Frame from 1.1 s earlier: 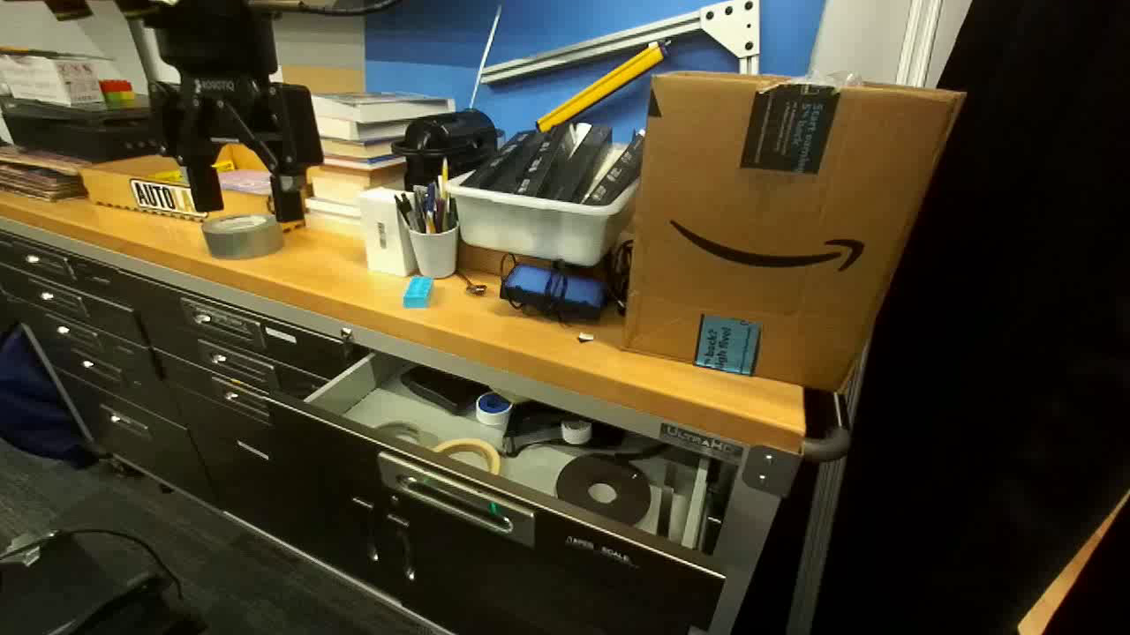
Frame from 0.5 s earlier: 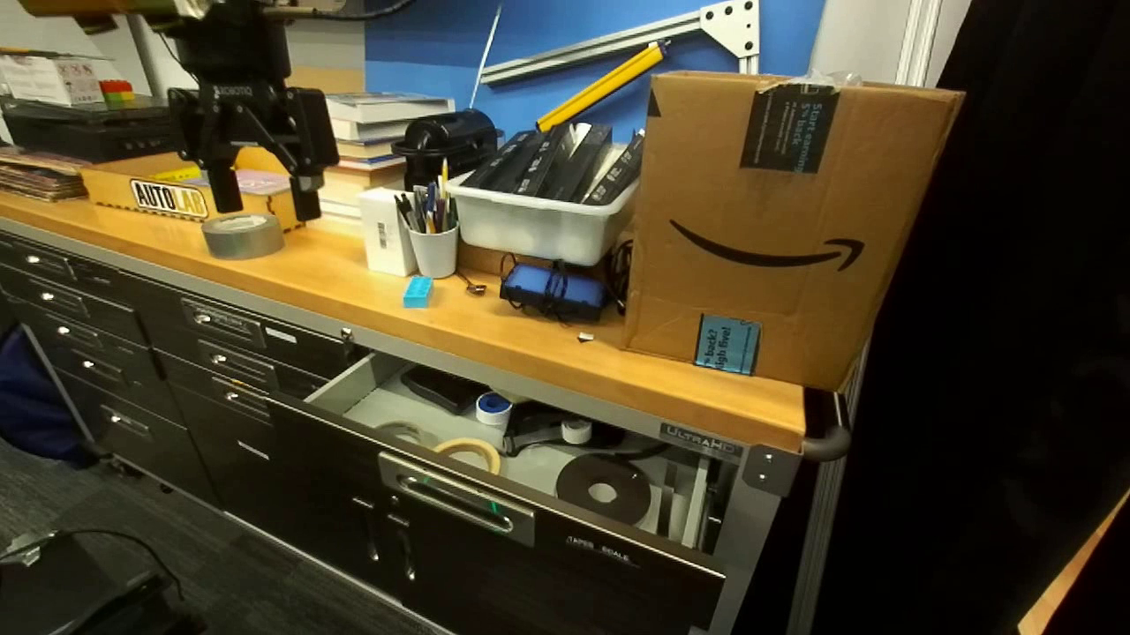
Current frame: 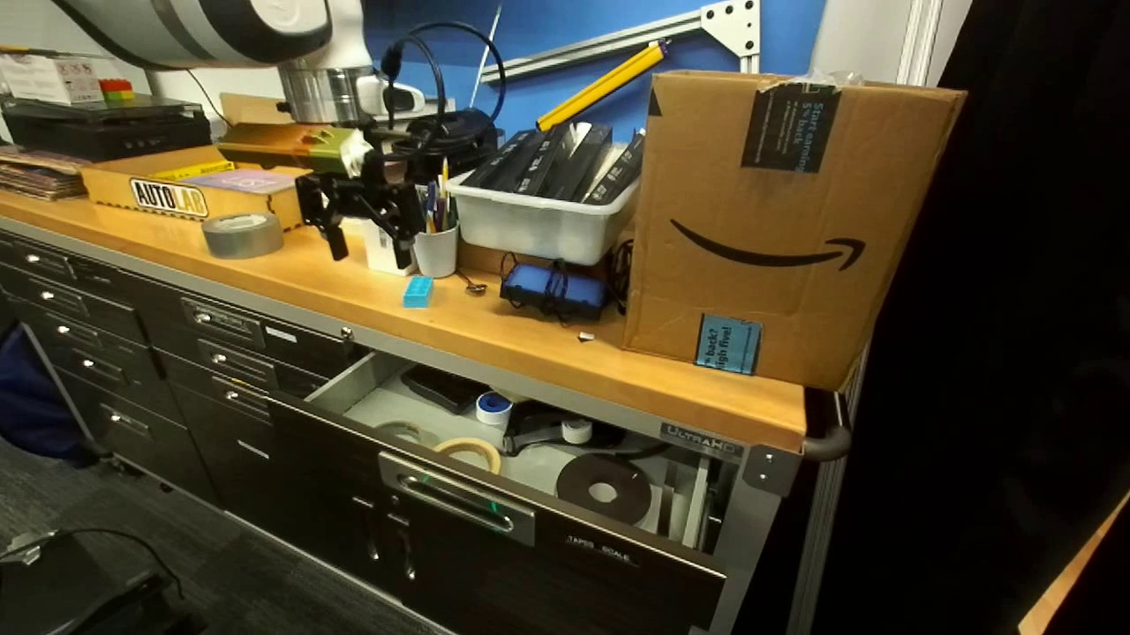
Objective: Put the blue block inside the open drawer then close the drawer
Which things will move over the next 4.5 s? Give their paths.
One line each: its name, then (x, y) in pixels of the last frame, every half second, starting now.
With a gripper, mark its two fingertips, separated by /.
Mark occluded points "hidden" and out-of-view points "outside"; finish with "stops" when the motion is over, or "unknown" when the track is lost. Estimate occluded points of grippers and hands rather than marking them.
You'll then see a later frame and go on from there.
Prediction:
blue block: (418, 293) (418, 293) (418, 300) (413, 350) (409, 400) (403, 430) (404, 432) (404, 432) hidden hidden
black drawer with metal handle: (512, 474) (512, 474) (512, 474) (512, 474) (512, 474) (512, 474) (512, 474) (518, 468) (534, 449) (546, 436)
gripper: (404, 266)/(344, 259) (431, 293)/(379, 284) (438, 301)/(405, 295) (425, 318)/(407, 313) (394, 388)/(376, 381) (396, 414)/(359, 396) (362, 499)/(313, 471) (378, 511)/(344, 479) (416, 457)/(395, 428) (447, 429)/(434, 403)

